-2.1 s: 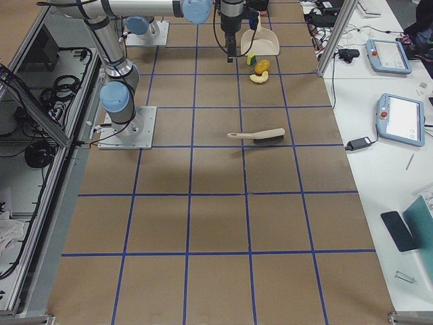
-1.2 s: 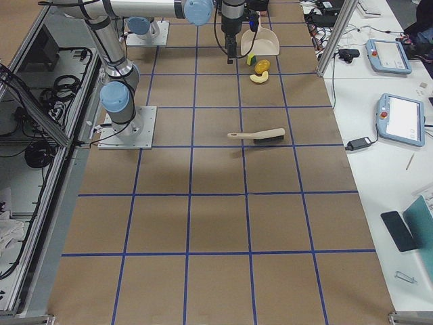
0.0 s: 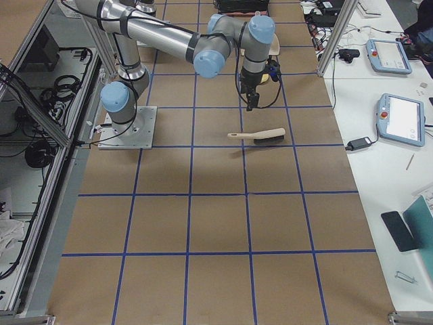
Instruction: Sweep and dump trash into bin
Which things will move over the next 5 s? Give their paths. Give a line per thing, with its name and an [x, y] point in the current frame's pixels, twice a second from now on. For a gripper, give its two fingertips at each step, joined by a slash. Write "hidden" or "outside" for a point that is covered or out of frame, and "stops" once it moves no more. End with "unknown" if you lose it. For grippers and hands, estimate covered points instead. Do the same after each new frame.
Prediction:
robot's left gripper: outside/[245, 2] [267, 6]/[253, 9] [268, 13]/[254, 15] [265, 17]/[252, 17] [263, 17]/[250, 17] [261, 19]/[248, 18] [260, 21]/[251, 20] stops
robot's right gripper: [243, 94]/[248, 110] [245, 116]/[251, 132] [242, 122]/[247, 138] [242, 128]/[247, 143] [242, 130]/[245, 144] [241, 132]/[244, 143] [240, 134]/[243, 143] stops

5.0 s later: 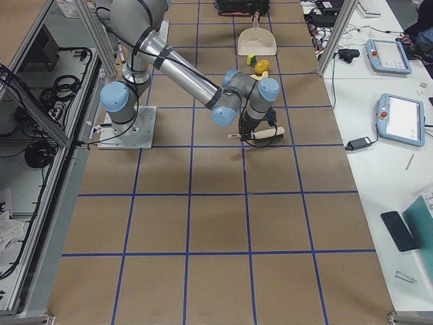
beige hand brush with black bristles: [261, 135] [263, 129] [264, 123] [263, 105] [260, 89] [255, 83] [253, 80] [251, 74] [250, 68] [250, 62] [249, 56]
orange-yellow toy potato: [262, 66] [262, 66] [262, 66] [262, 66] [262, 66] [262, 66] [262, 66] [263, 63] [264, 59] [265, 55] [266, 51]
pale curved bread piece: [259, 78] hidden hidden hidden [259, 78] [259, 78] [259, 77] [260, 73] [260, 68] [261, 63] [262, 59]
yellow-green sponge: [251, 60] [251, 60] [251, 60] hidden hidden hidden hidden hidden hidden [254, 54] [256, 48]
robot's right gripper: [240, 136]/[242, 140] [241, 133]/[243, 138] [244, 120]/[245, 125] [244, 101]/[245, 105] [241, 85]/[241, 89] [237, 79]/[236, 83] [234, 76]/[234, 79] [233, 71]/[232, 75] [230, 62]/[229, 66] [230, 55]/[229, 58] [231, 49]/[229, 52]

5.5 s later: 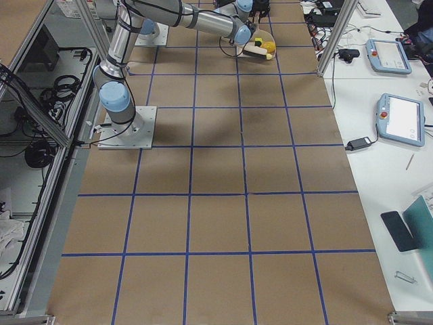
beige hand brush with black bristles: [249, 49] [247, 45] [248, 43] [251, 46] [255, 50] [262, 69] [267, 91] [268, 110] [268, 126] [266, 132] [266, 133]
beige dustpan: [256, 42] [256, 42] [256, 42] [256, 42] [256, 42] [258, 39] [260, 33] [259, 19] [256, 8] [247, 1] hidden
orange-yellow toy potato: [268, 47] [266, 44] [265, 42] [265, 42] [265, 43] hidden hidden hidden [265, 6] hidden hidden
pale curved bread piece: [263, 55] [261, 51] [260, 49] [260, 49] [260, 49] hidden hidden hidden [258, 13] hidden hidden
yellow-green sponge: [258, 42] [257, 37] [257, 35] [257, 36] [257, 36] hidden hidden hidden [256, 3] hidden hidden
robot's left gripper: [259, 23]/[254, 23] [259, 23]/[254, 23] [259, 24]/[254, 23] [259, 24]/[254, 23] [259, 23]/[254, 23] [260, 21]/[255, 21] [259, 14]/[254, 14] [256, 3]/[251, 3] outside outside outside
robot's right gripper: [233, 41]/[232, 45] [231, 35]/[229, 39] [229, 30]/[227, 33] [229, 27]/[228, 30] [236, 39]/[234, 42] [242, 60]/[241, 63] [248, 87]/[247, 91] [248, 109]/[248, 114] [247, 124]/[247, 128] [245, 129]/[246, 133] [245, 130]/[245, 135]

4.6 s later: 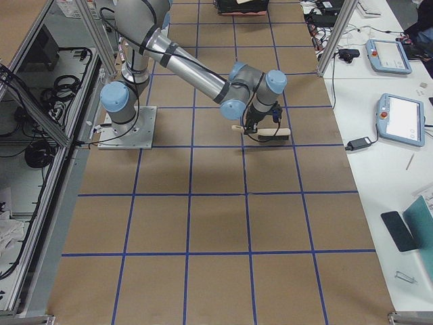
robot's right gripper: [245, 129]/[245, 134] [245, 130]/[245, 135] [245, 131]/[245, 135] [245, 131]/[245, 135] [245, 132]/[245, 136] [245, 129]/[245, 138] [246, 124]/[247, 140] [246, 108]/[247, 123] [244, 86]/[244, 101] [242, 67]/[243, 81] [239, 58]/[241, 73]

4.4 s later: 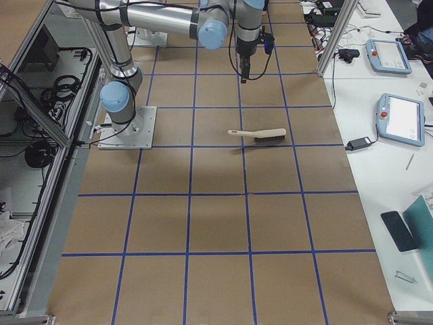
robot's left gripper: outside outside [263, 13]/[258, 13] [263, 17]/[258, 17] [263, 18]/[258, 18] [266, 16]/[257, 15] [268, 2]/[260, 3] outside outside outside outside
robot's right gripper: [242, 69]/[243, 83] [240, 58]/[242, 73] [238, 57]/[239, 72] [235, 54]/[237, 69] stops

